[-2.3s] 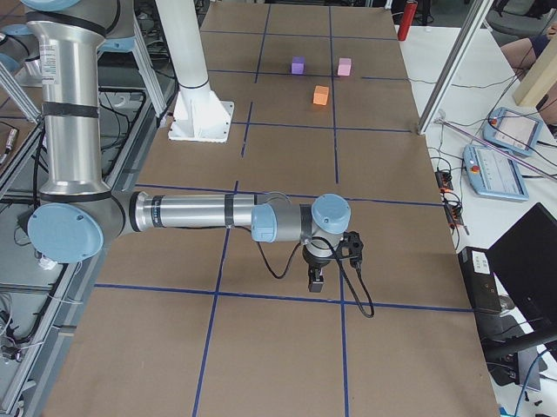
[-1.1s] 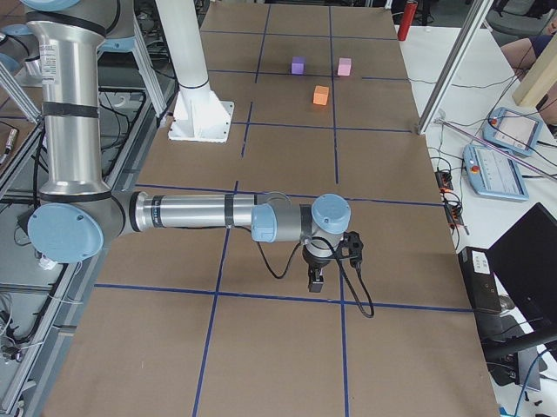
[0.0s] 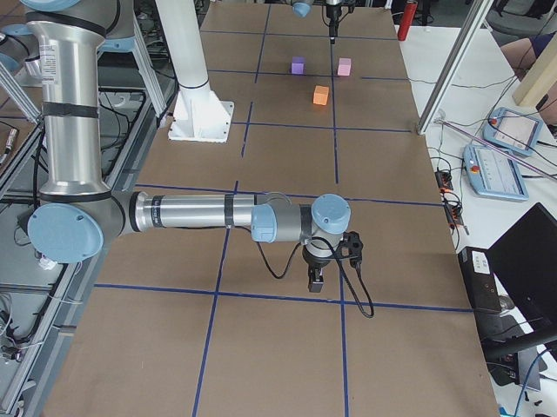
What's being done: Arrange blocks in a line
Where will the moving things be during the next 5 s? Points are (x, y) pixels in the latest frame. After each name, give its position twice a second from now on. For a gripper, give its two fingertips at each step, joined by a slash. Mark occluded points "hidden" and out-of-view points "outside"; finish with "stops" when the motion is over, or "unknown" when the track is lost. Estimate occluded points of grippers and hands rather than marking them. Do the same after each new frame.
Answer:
orange block: (321, 96) (321, 96) (321, 96) (321, 96) (321, 96) (321, 96) (321, 96) (322, 86) (323, 74) (324, 61) (321, 57)
robot's left gripper: (331, 40)/(328, 46) (324, 70)/(322, 77) (319, 83)/(316, 91) (319, 84)/(317, 93) (321, 85)/(318, 95) (321, 90)/(317, 100) (320, 93)/(316, 104) (319, 96)/(317, 103) (321, 82)/(318, 88) (323, 62)/(320, 68) (318, 56)/(316, 62)

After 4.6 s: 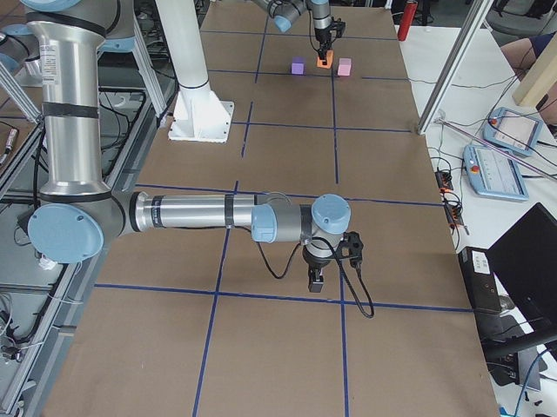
robot's left gripper: (323, 59)/(321, 65) (317, 57)/(315, 63) (317, 62)/(316, 67) (320, 65)/(319, 70) (321, 66)/(321, 71) (321, 66)/(320, 71) (321, 65)/(320, 72) (323, 58)/(323, 67) (330, 41)/(330, 48) (336, 23)/(333, 31) outside/(333, 8)

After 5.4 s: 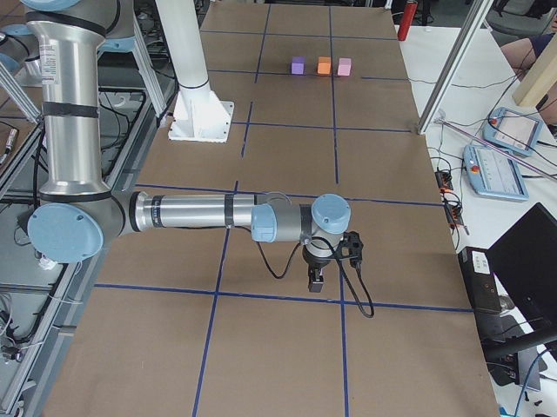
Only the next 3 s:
robot's left gripper: outside outside outside outside outside/(319, 2) outside/(316, 3) outside/(315, 4)

